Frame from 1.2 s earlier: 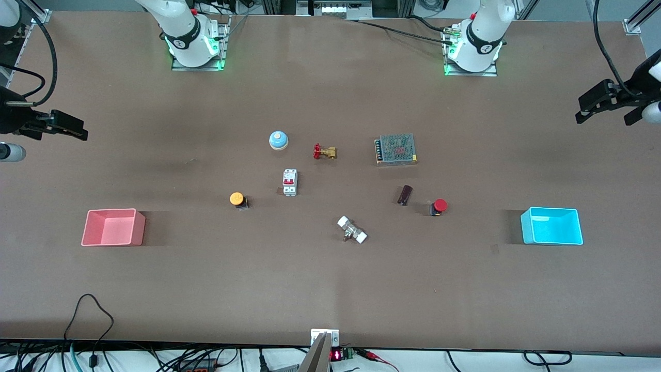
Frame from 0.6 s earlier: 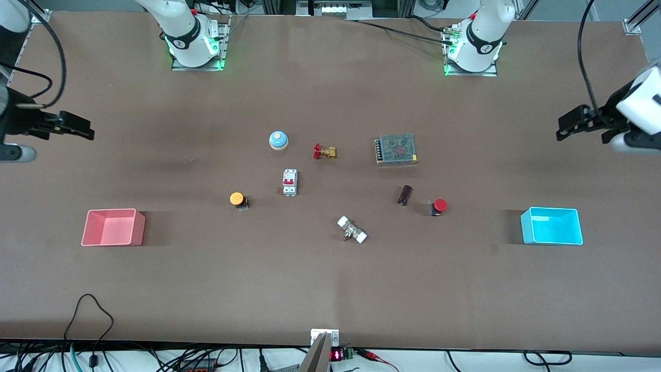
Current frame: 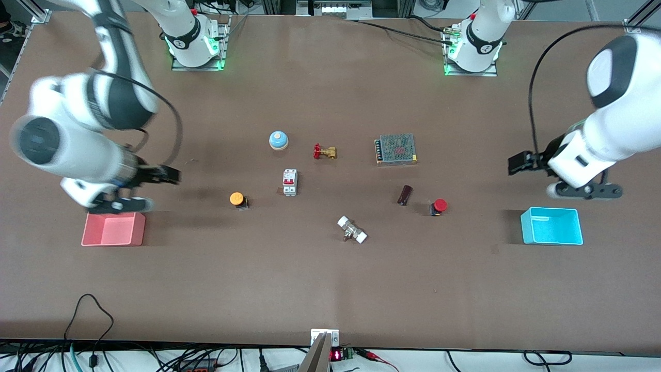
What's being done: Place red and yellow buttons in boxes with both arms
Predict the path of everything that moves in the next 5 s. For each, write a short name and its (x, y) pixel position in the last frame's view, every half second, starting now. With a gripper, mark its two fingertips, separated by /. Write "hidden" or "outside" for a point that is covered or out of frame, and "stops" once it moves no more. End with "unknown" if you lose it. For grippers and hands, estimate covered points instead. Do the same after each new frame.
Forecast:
yellow push button: (239, 200) (239, 200) (239, 200) (239, 200) (239, 200) (230, 206) (194, 224) (135, 225) (112, 226) stops
red push button: (438, 208) (438, 208) (438, 208) (438, 208) (438, 208) (443, 209) (463, 215) (510, 225) (552, 228) (552, 224) (549, 221)
robot's left gripper: (510, 172)/(546, 173) (460, 195)/(491, 194) (435, 203)/(463, 200) (425, 205)/(451, 203) (428, 205)/(447, 203) (432, 206)/(444, 204) (454, 211)/(466, 209) (501, 223)/(514, 222) (547, 225)/(561, 225) (552, 220)/(565, 221) (544, 218)/(557, 219)
robot's right gripper: (142, 184)/(176, 182) (205, 200)/(235, 197) (218, 204)/(247, 202) (221, 203)/(249, 201) (228, 202)/(249, 200) (233, 203)/(245, 203) (190, 224)/(203, 225) (130, 225)/(144, 226) (105, 226)/(118, 227) stops

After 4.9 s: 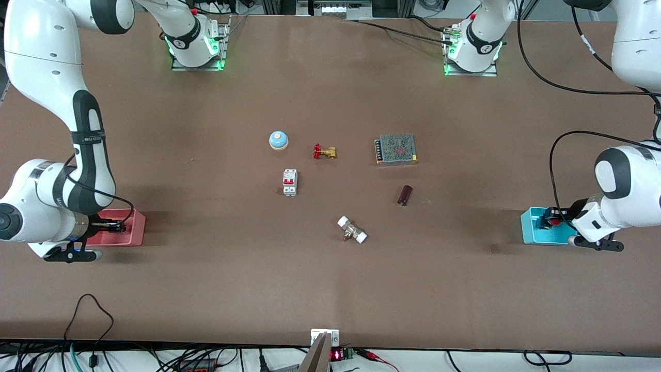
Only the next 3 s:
robot's left gripper: (545, 218)/(558, 219) (546, 223)/(567, 226) (545, 235)/(578, 239) (536, 213)/(571, 216) (557, 163)/(599, 166) (561, 142)/(605, 145) (568, 143)/(612, 145)
robot's right gripper: (109, 225)/(122, 226) (108, 226)/(120, 226) (102, 228)/(124, 229) (92, 227)/(122, 228) (66, 211)/(101, 209) (57, 179)/(94, 176) (40, 137)/(80, 137)

